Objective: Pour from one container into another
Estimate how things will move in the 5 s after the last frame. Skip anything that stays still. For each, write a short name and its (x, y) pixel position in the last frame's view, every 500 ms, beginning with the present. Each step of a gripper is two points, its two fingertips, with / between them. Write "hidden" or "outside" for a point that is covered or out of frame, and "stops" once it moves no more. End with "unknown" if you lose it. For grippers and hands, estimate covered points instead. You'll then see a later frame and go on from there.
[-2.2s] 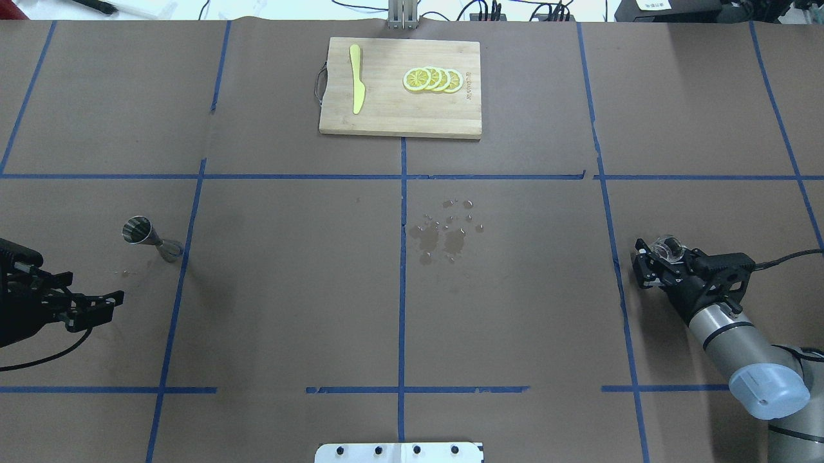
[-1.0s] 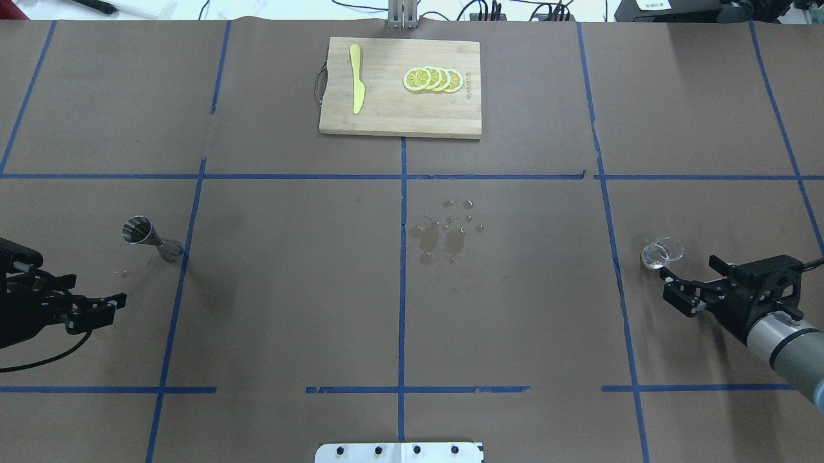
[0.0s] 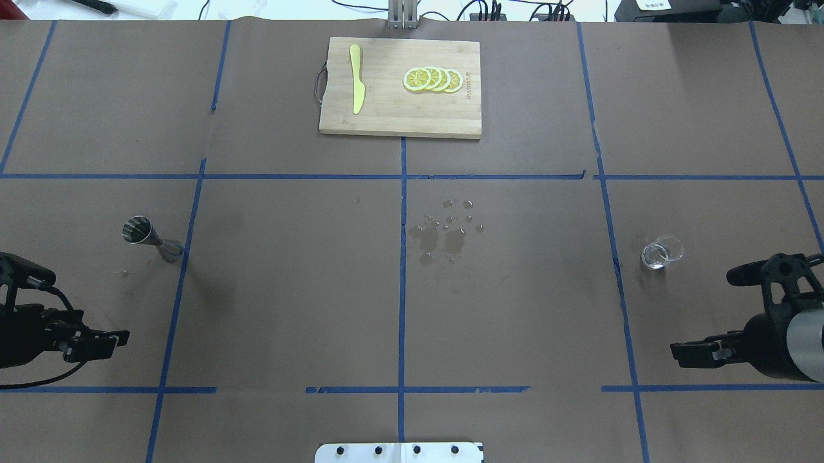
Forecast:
robot's left gripper: (85, 315)/(126, 335) (58, 354)/(99, 373) (20, 327)/(67, 352) outside outside outside outside outside outside stops
robot's right gripper: (672, 350)/(725, 338) (715, 351)/(775, 342) (796, 293)/outside outside outside outside outside outside outside outside outside

